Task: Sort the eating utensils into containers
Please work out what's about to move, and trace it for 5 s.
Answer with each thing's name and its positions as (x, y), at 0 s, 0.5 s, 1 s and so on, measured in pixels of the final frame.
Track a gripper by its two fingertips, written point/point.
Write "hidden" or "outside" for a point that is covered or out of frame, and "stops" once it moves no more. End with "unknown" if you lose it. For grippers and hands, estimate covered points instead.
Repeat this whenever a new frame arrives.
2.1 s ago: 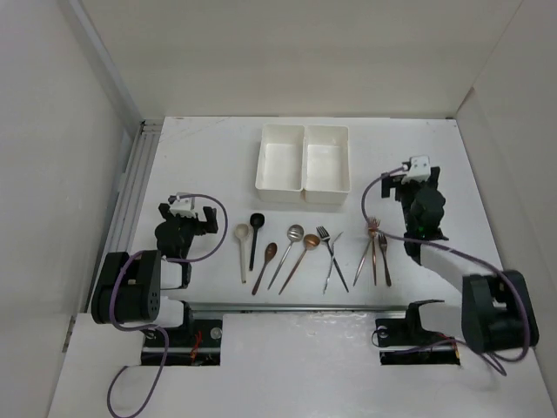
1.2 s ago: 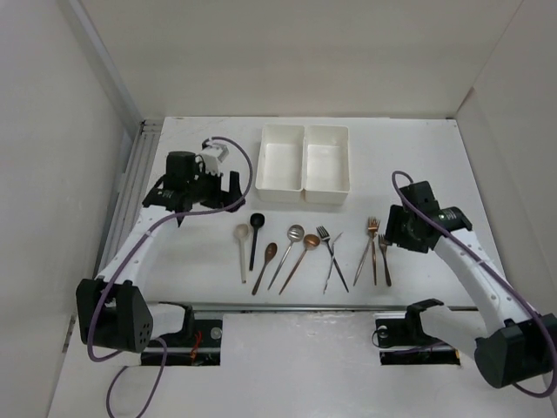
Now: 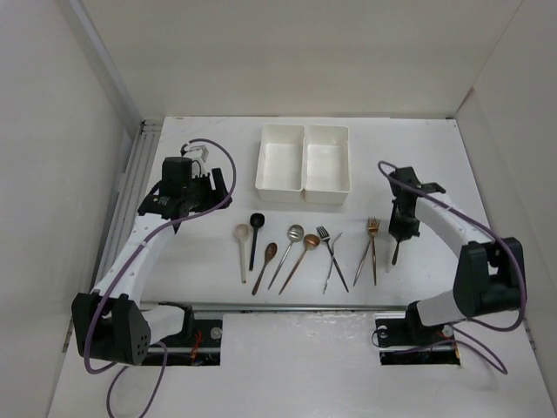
small brown fork: (399, 239) (343, 139) (333, 170) (332, 174) stops
beige spoon: (243, 250) (243, 250) (243, 250) (237, 249) (250, 141) (274, 156) (279, 167) stops
black spoon: (255, 239) (255, 239) (255, 239) (255, 239) (255, 239) (255, 239) (255, 239) (255, 239) (255, 238) (256, 233) (262, 194)
copper fork: (373, 248) (373, 248) (373, 248) (373, 248) (373, 248) (373, 248) (384, 230) (386, 195) (329, 143) (319, 171) (319, 170)
left gripper: (193, 166)/(218, 169) (215, 190)/(237, 189) (222, 242)/(245, 241) (230, 252)/(241, 252) (245, 137)/(253, 137) (264, 162)/(281, 162) (254, 198)/(278, 203) (239, 231)/(262, 239) (242, 240)/(261, 247) (249, 237)/(257, 240) (255, 199)/(263, 202)
right gripper: (395, 239)/(403, 240) (339, 143)/(349, 145) (325, 152)/(347, 154) (340, 174)/(365, 175) (367, 229)/(393, 233) (372, 256)/(393, 260) (380, 242)/(392, 246) (379, 209)/(387, 211) (326, 161)/(337, 162) (319, 172)/(344, 173) (347, 195)/(377, 202)

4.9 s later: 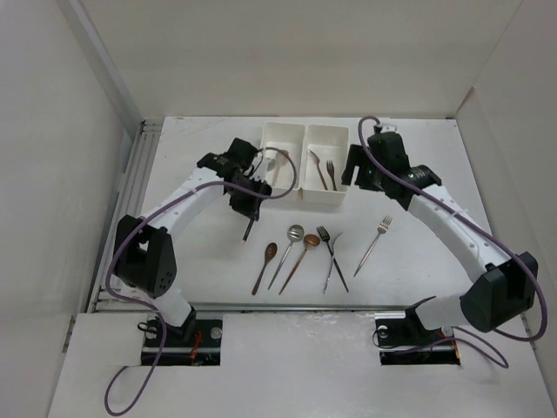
black spoon: (257, 210) (278, 142) (266, 164) hidden (267, 164) (267, 164) (267, 164) hidden (267, 164) (267, 164) hidden
silver fork: (373, 245) (373, 245) (373, 245) (373, 239) (340, 147) (322, 163) stops
dark wooden spoon: (265, 266) (265, 266) (265, 266) (265, 266) (265, 266) (265, 266) (266, 253) (275, 191) (283, 147) (290, 169) (291, 171)
slim silver fork: (332, 261) (332, 261) (332, 261) (332, 261) (332, 261) (332, 261) (332, 261) (332, 261) (332, 261) (333, 261) (336, 248)
left gripper: (249, 216)/(258, 219) (273, 147)/(281, 147) (258, 162)/(285, 165) (241, 187)/(264, 194) (250, 239)/(271, 253) (255, 253)/(271, 263) (265, 248)/(271, 252) (272, 183)/(279, 187) (268, 136)/(280, 139) (259, 141)/(280, 145) (258, 200)/(278, 207)
right gripper: (345, 183)/(374, 189) (354, 233)/(386, 243) (362, 239)/(380, 245) (369, 232)/(377, 234) (334, 153)/(342, 155) (311, 163)/(333, 164) (324, 150)/(349, 152) (333, 228)/(357, 229) (336, 249)/(354, 249) (333, 251)/(348, 251) (332, 238)/(340, 238)

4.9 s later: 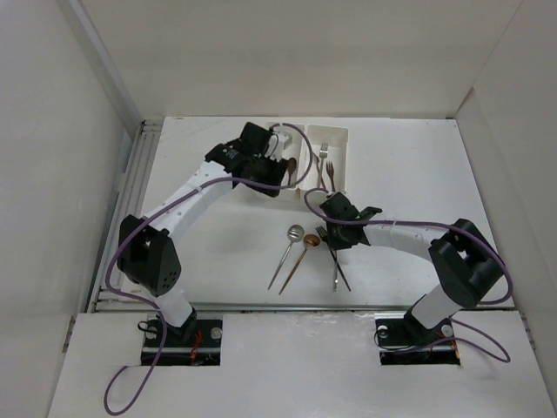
dark wooden spoon: (291, 171) (291, 171) (291, 171) (291, 171) hidden (291, 171) (280, 179) (273, 174) hidden hidden (274, 175)
slim silver fork: (336, 259) (338, 195) (325, 160) (328, 163) stops
silver spoon: (287, 253) (287, 253) (287, 253) (291, 250) (290, 229) (279, 147) (288, 150) (293, 160) stops
black fork: (333, 256) (333, 256) (333, 256) (333, 256) (333, 256) (333, 256) (333, 256) (339, 255) (337, 213) (334, 185) (332, 174)
left gripper: (256, 190)/(276, 196) (268, 248)/(285, 259) (271, 254)/(285, 264) (280, 251)/(289, 257) (283, 230)/(289, 234) (273, 154)/(280, 156) (268, 153)/(287, 154) (265, 149)/(286, 150) (267, 184)/(285, 191) (278, 220)/(294, 229) (292, 250)/(306, 258)
right gripper: (332, 248)/(339, 248) (335, 191)/(342, 191) (322, 152)/(330, 153) (332, 144)/(350, 146) (341, 171)/(365, 171) (337, 240)/(360, 237) (335, 262)/(352, 260) (338, 262)/(347, 261) (335, 227)/(342, 227) (331, 192)/(343, 192) (326, 166)/(345, 167)

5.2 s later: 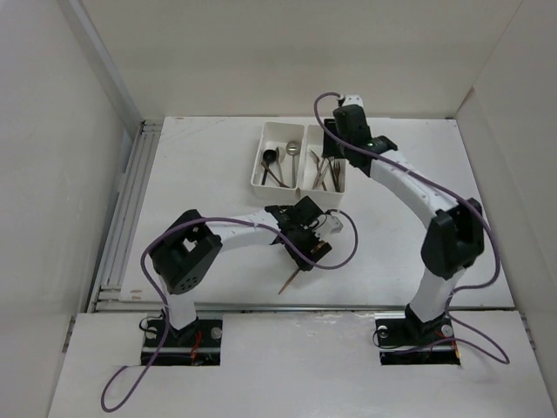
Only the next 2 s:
copper spoon: (305, 262) (303, 239) (296, 129) (291, 137) (293, 154)
left gripper: (297, 260)/(310, 269) (303, 235)/(309, 240) (289, 130)/(296, 132) (215, 124)/(245, 117) (141, 125)/(195, 109)
right gripper: (325, 157)/(346, 158) (351, 157)/(377, 161) (361, 152)/(387, 158) (376, 164)/(405, 171) (393, 175)/(427, 184)

